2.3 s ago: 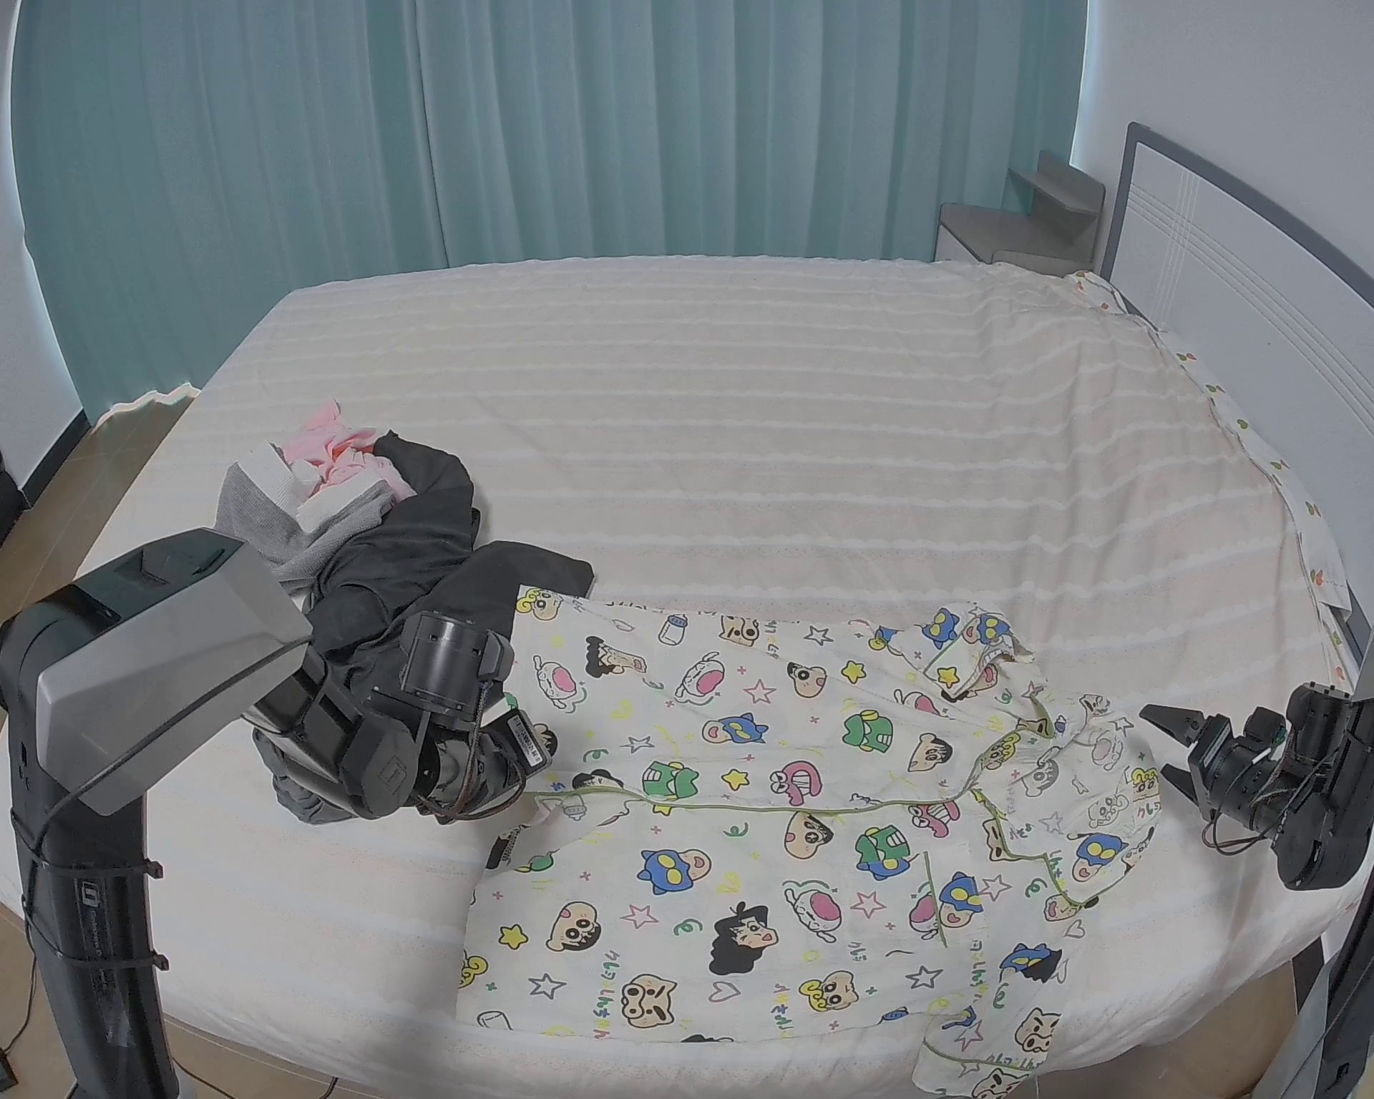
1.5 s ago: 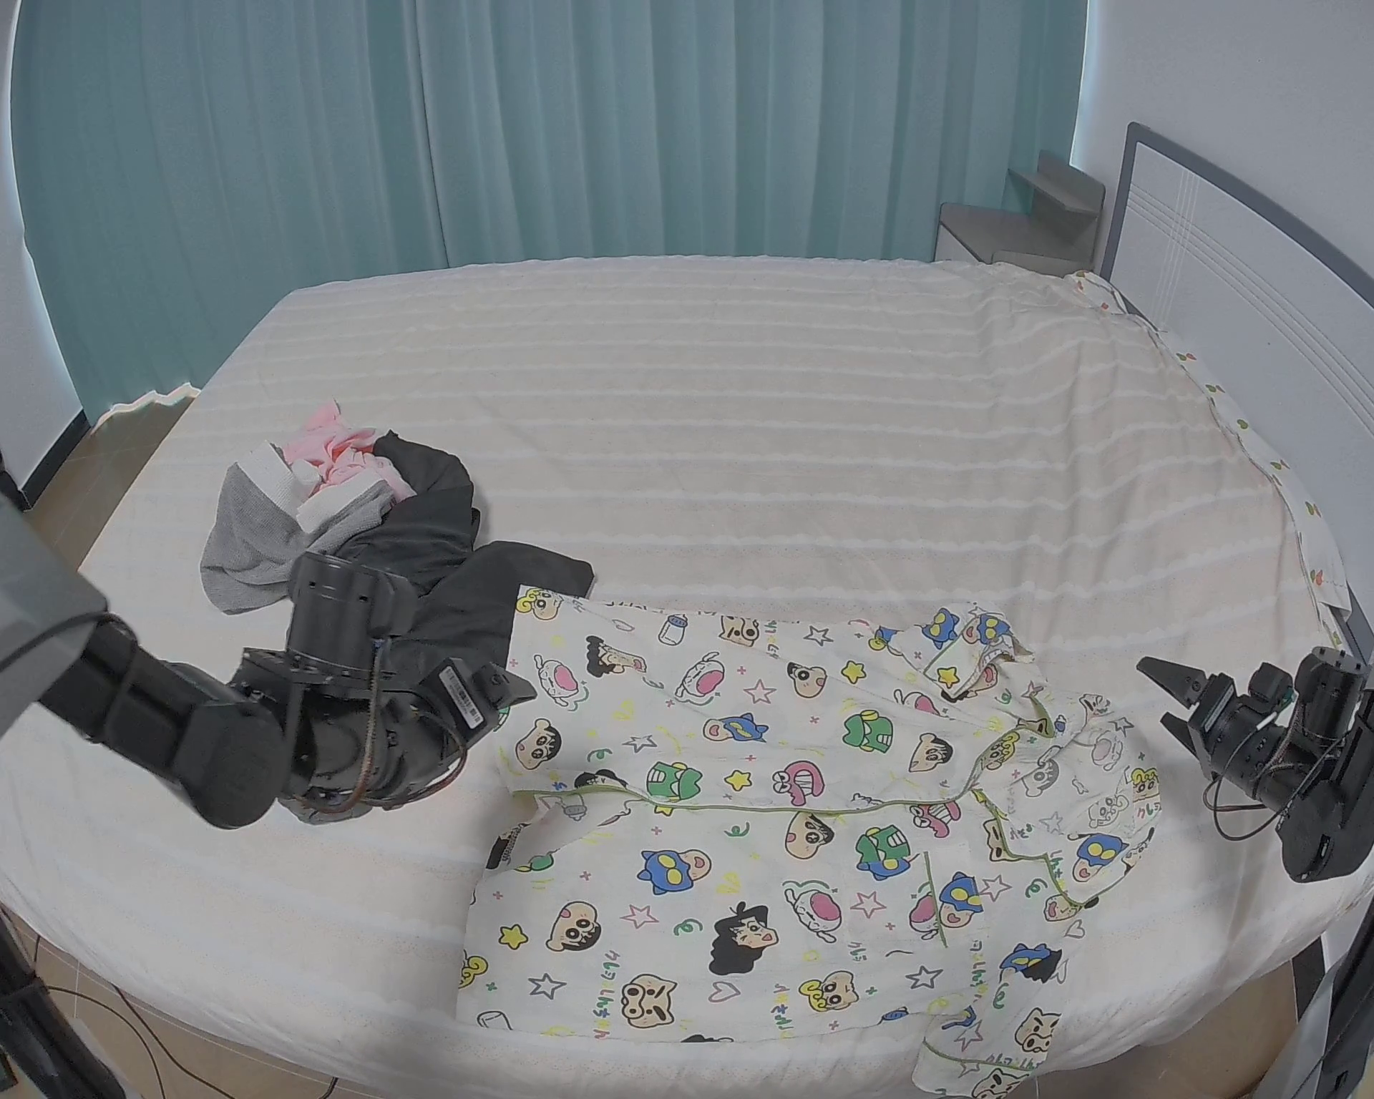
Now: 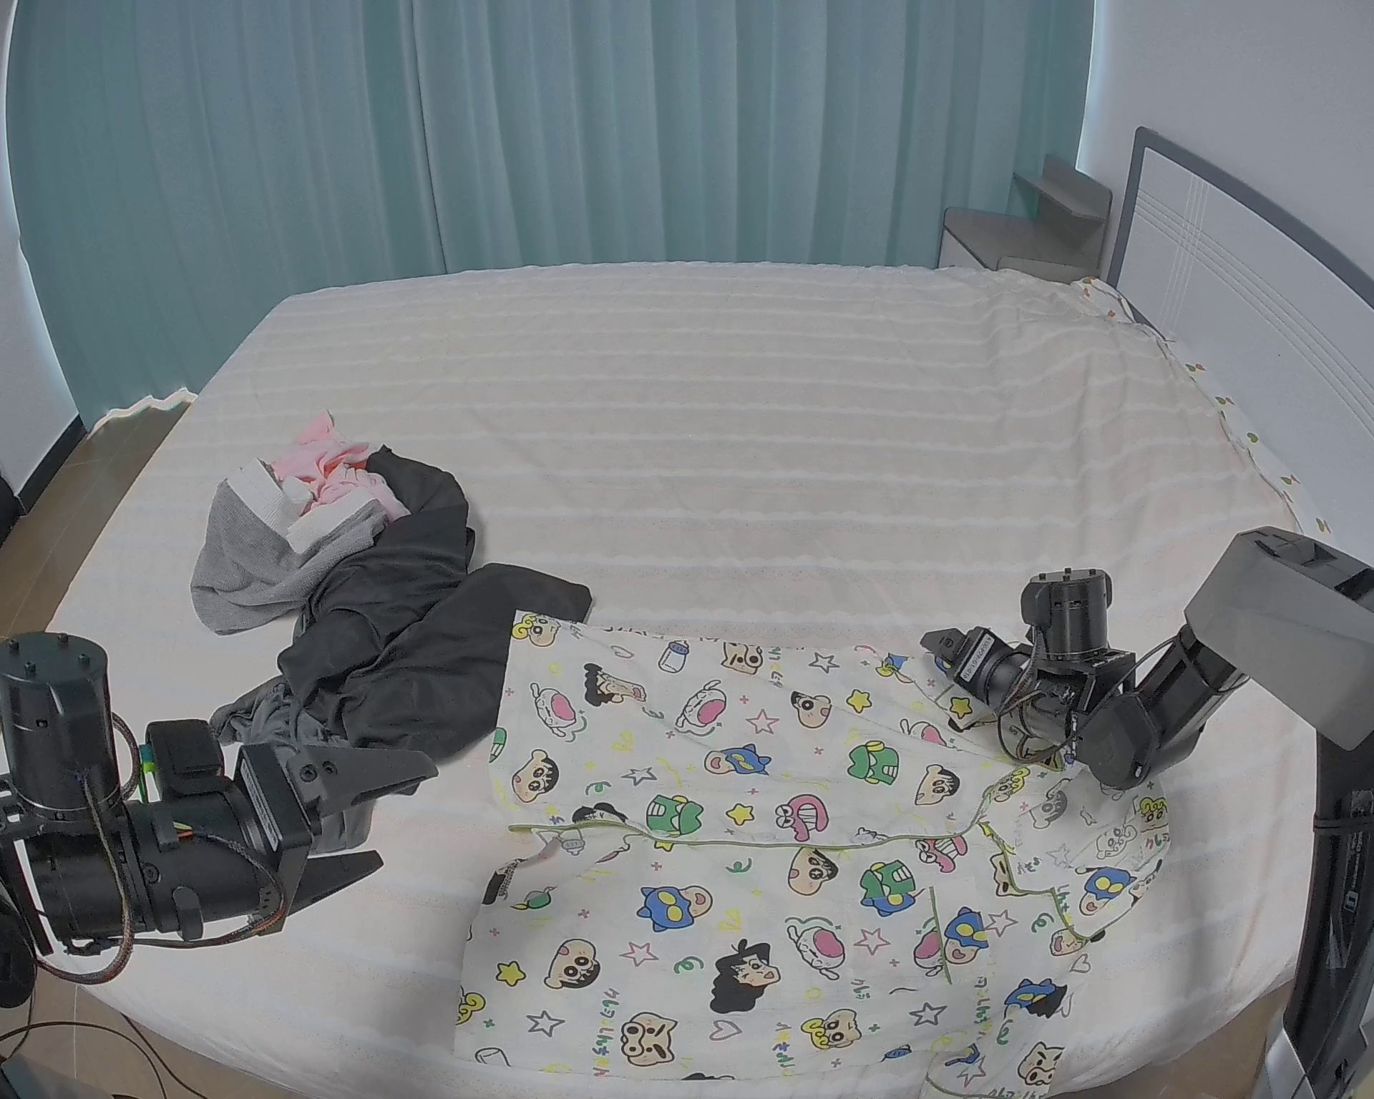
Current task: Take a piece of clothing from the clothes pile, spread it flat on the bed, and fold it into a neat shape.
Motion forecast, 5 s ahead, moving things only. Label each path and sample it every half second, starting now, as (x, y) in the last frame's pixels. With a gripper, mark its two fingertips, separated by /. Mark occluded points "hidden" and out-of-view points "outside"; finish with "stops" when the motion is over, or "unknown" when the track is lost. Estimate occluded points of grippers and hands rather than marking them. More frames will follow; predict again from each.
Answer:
robot's right gripper: (926, 632)/(992, 682) (927, 657)/(994, 707) (900, 606)/(963, 658) (891, 489)/(951, 541) (938, 517)/(996, 567) (965, 562)/(1021, 606) (975, 600)/(981, 605) (988, 553)/(990, 554) (983, 546)/(993, 553) (983, 558)/(1040, 598) (1094, 618)/(1138, 662)

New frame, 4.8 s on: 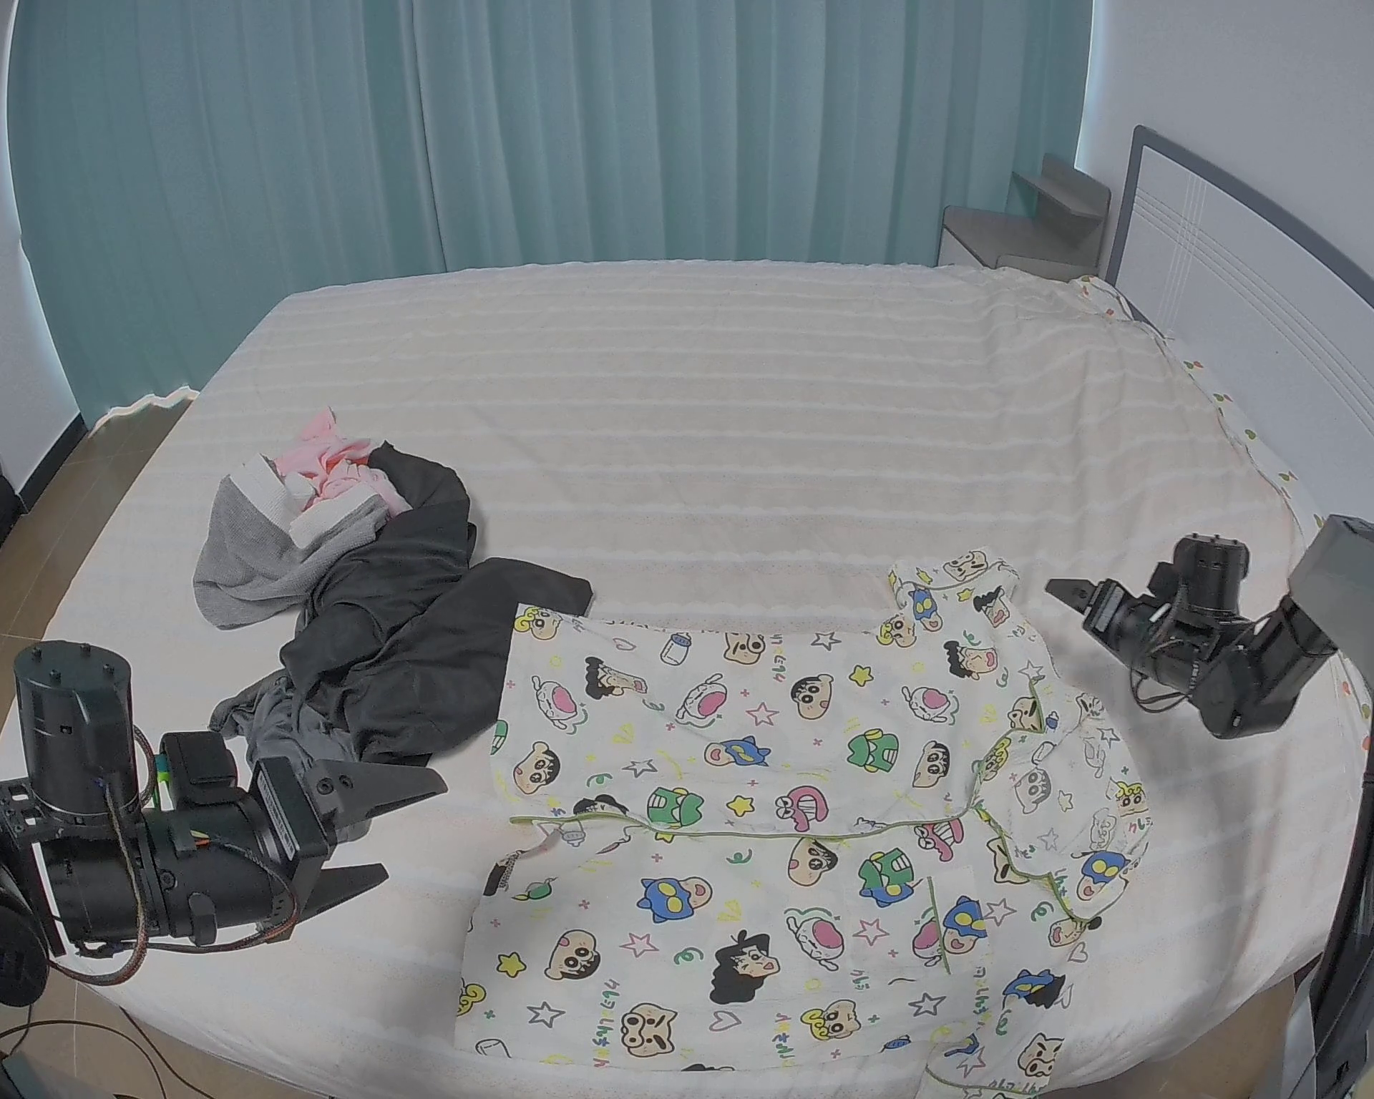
robot's right gripper: (1053, 579)/(1104, 623) (1112, 674)/(1156, 709) (1097, 686)/(1135, 723) (1062, 679)/(1097, 725) (1044, 668)/(1079, 716) (1064, 693)/(1065, 696) (1069, 659)/(1070, 661) (1070, 649)/(1072, 652) (1084, 630)/(1114, 685) (1107, 677)/(1140, 722) (1095, 710)/(1127, 752)

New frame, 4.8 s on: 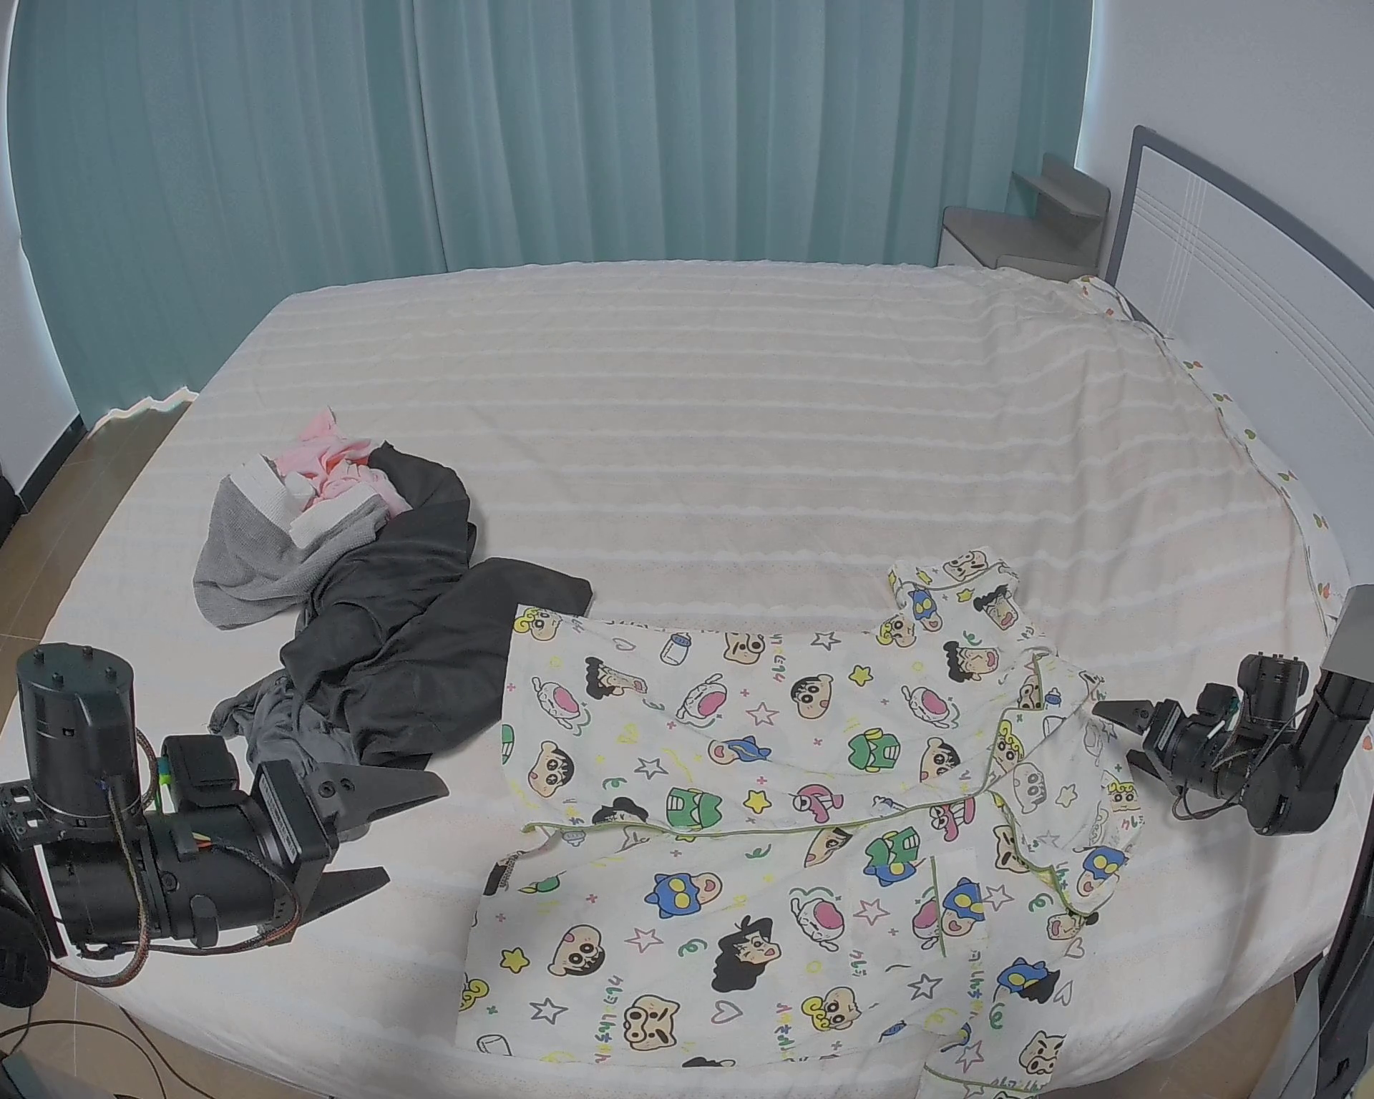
white cartoon-print pajama shirt: (801, 837) (801, 837) (801, 837) (805, 835) (809, 833) (809, 833) (809, 833) (808, 815) (802, 758) (797, 707) (797, 700)
robot's left gripper: (380, 872)/(431, 787) (380, 872)/(431, 787) (380, 873)/(431, 787) (380, 873)/(431, 787) (380, 872)/(431, 786) (380, 872)/(431, 787) (380, 874)/(431, 789) (379, 880)/(433, 796) (390, 891)/(447, 810) (403, 904)/(466, 825) (412, 913)/(477, 837)
robot's right gripper: (1098, 701)/(1131, 745) (1107, 739)/(1110, 743) (1126, 730)/(1127, 732) (1141, 727)/(1142, 729) (1152, 720)/(1154, 722) (1151, 718)/(1160, 729) (1154, 675)/(1188, 721) (1143, 658)/(1169, 716) (1119, 696)/(1155, 738) (1077, 768)/(1121, 797) (1025, 856)/(1076, 871)

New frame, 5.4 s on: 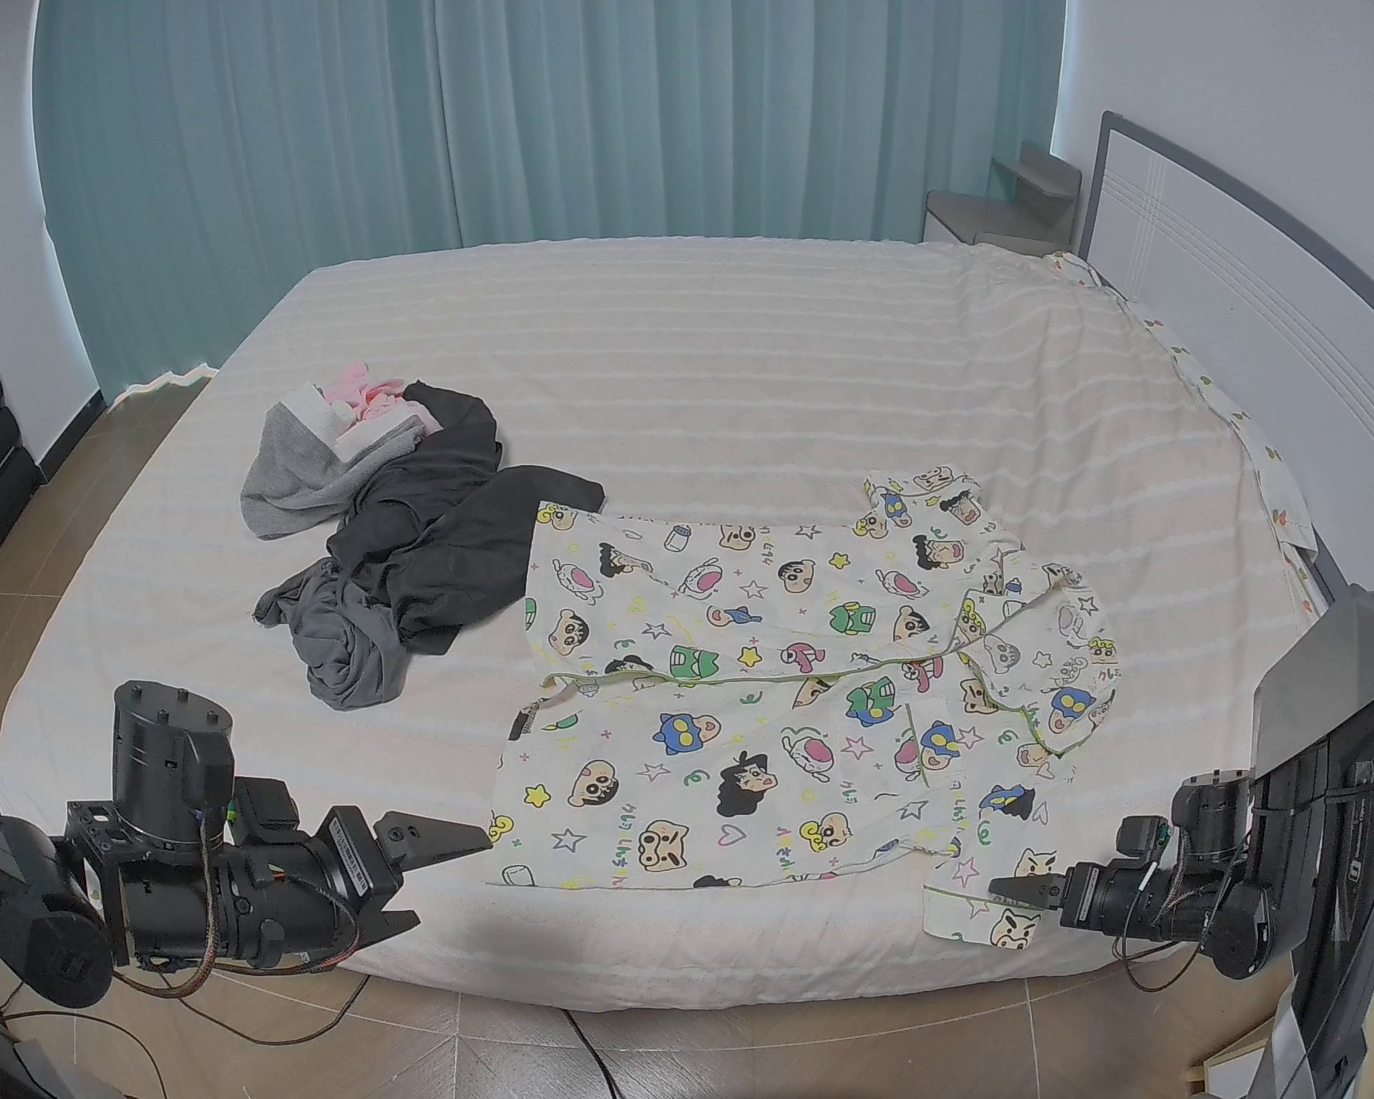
robot's left gripper: (414, 915)/(479, 840) (414, 916)/(480, 840) (415, 916)/(480, 841) (417, 923)/(483, 849) (429, 950)/(507, 885) (463, 916)/(539, 854) (482, 891)/(557, 831) (486, 878)/(561, 817) (493, 866)/(568, 805) (526, 850)/(530, 847) (510, 869)/(513, 866)
robot's right gripper: (993, 878)/(1047, 890) (1014, 889)/(1018, 890) (1056, 880)/(1058, 881) (1063, 922)/(1065, 922) (1065, 917)/(1068, 917) (1064, 916)/(1066, 916) (1063, 916)/(1066, 916) (1063, 916)/(1066, 916) (1063, 916)/(1066, 916) (1063, 917)/(1066, 917) (1067, 905)/(1070, 905)

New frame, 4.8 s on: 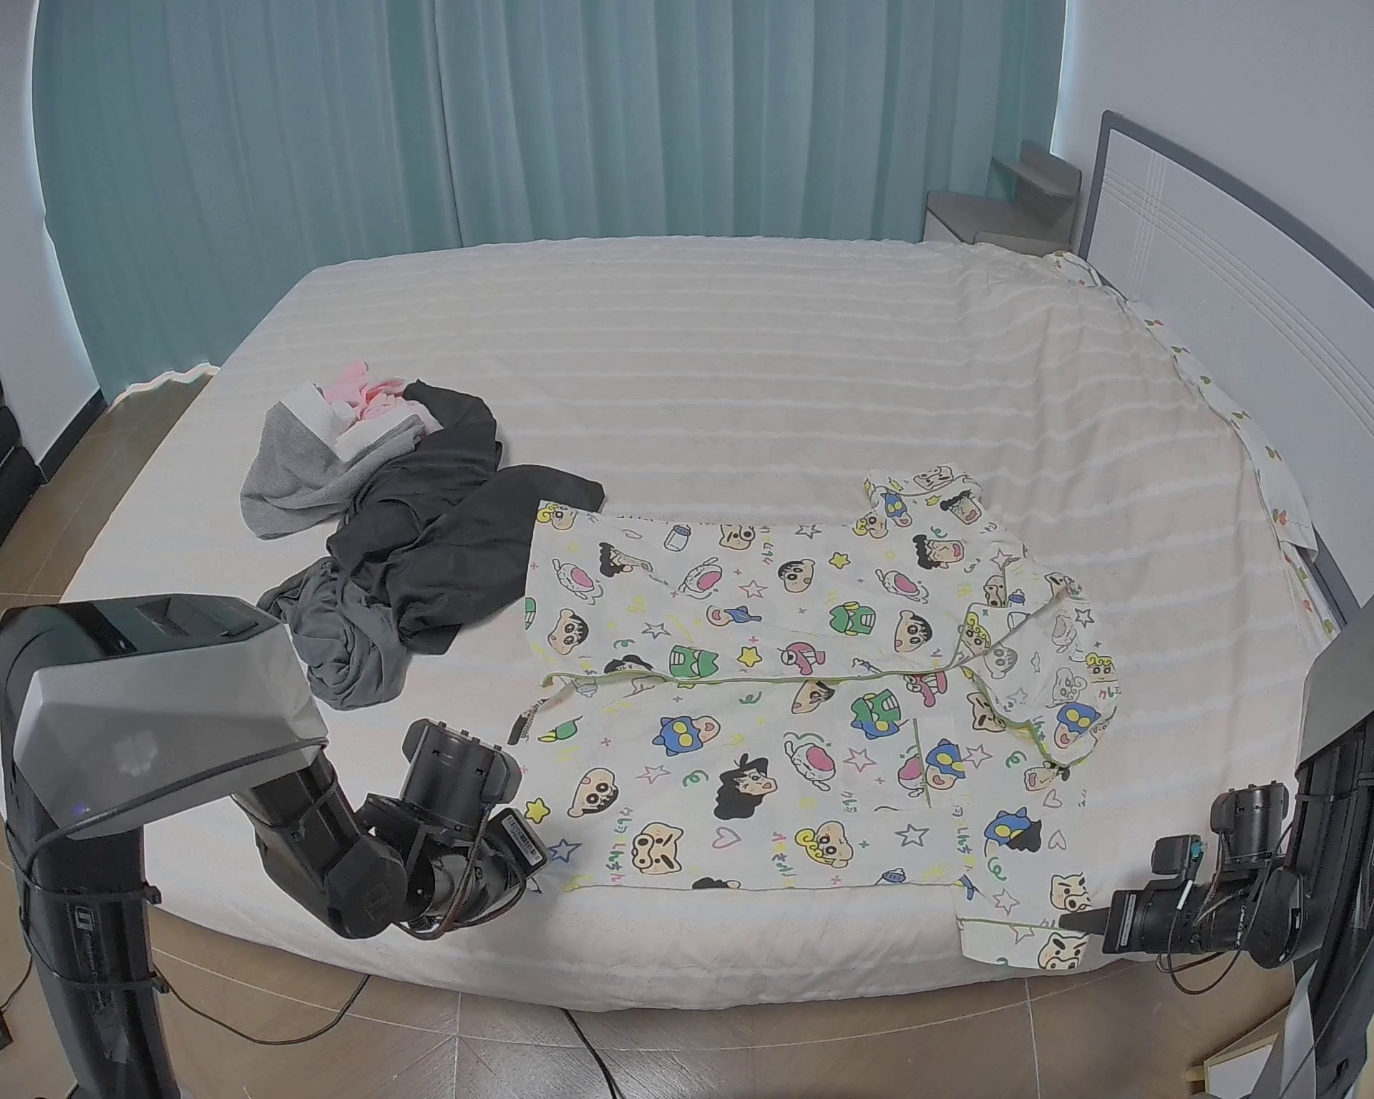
white cartoon-print pajama shirt: (799, 708) (797, 719) (795, 732) (792, 740) (793, 728) (795, 703) (797, 678) (799, 663) stops
robot's left gripper: (516, 863)/(520, 861) (503, 875)/(506, 872) (494, 906)/(497, 903) (486, 928)/(490, 925) (500, 857)/(504, 854) (509, 719)/(513, 715) (526, 670)/(529, 666) (542, 670)/(547, 665) (501, 684)/(563, 616) (508, 630)/(571, 554) (496, 637)/(561, 554)
robot's right gripper: (1065, 914)/(1067, 914) (1073, 931)/(1075, 931) (1085, 952)/(1087, 952) (1091, 966)/(1093, 966) (1105, 884)/(1107, 884) (1112, 765)/(1114, 766) (1084, 692)/(1086, 694) (1066, 669)/(1069, 672) (1052, 657)/(1097, 694) (1072, 648)/(1109, 702) (1028, 673)/(1064, 745)

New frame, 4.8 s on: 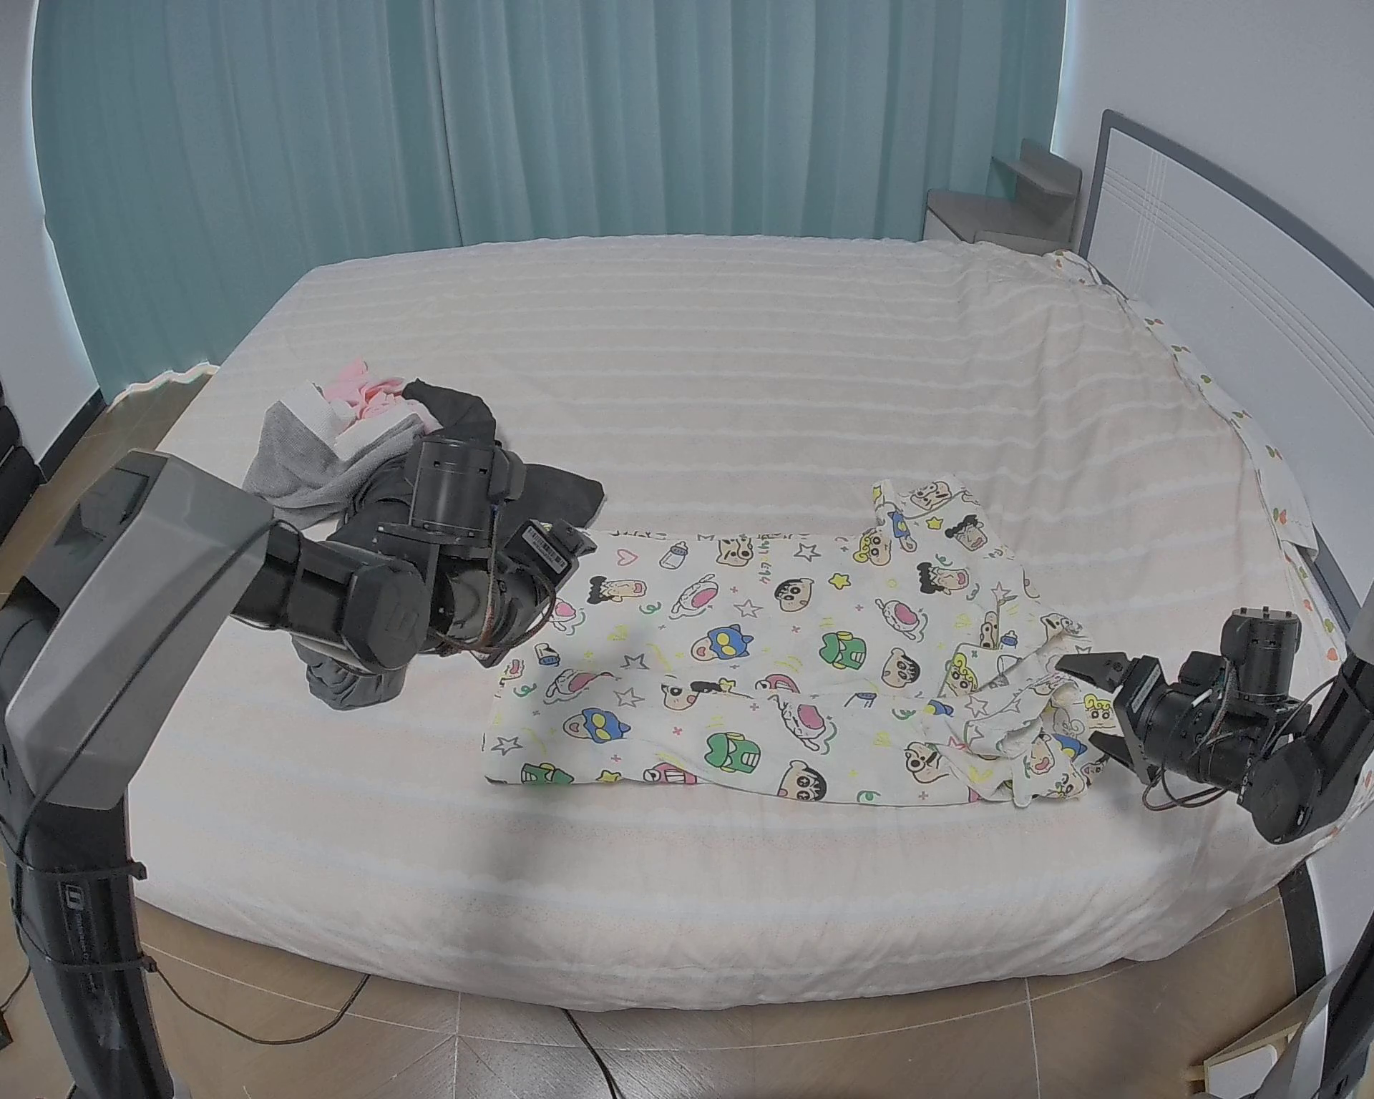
robot's left gripper: (512, 622)/(577, 542) (462, 739)/(526, 651) (392, 828)/(438, 726) (376, 828)/(417, 724) (372, 827)/(414, 722) (371, 826)/(412, 721) (371, 827)/(412, 722) (374, 834)/(417, 731) stops
robot's right gripper: (1059, 656)/(1092, 725) (1008, 677)/(1043, 754) (992, 660)/(1026, 740) (997, 655)/(1029, 733) (1014, 702)/(1017, 708) (1002, 679)/(1004, 683) (992, 624)/(994, 628) (1005, 613)/(1007, 617) (1008, 699)/(1010, 702) (1000, 750)/(1003, 755) (979, 739)/(1031, 811)

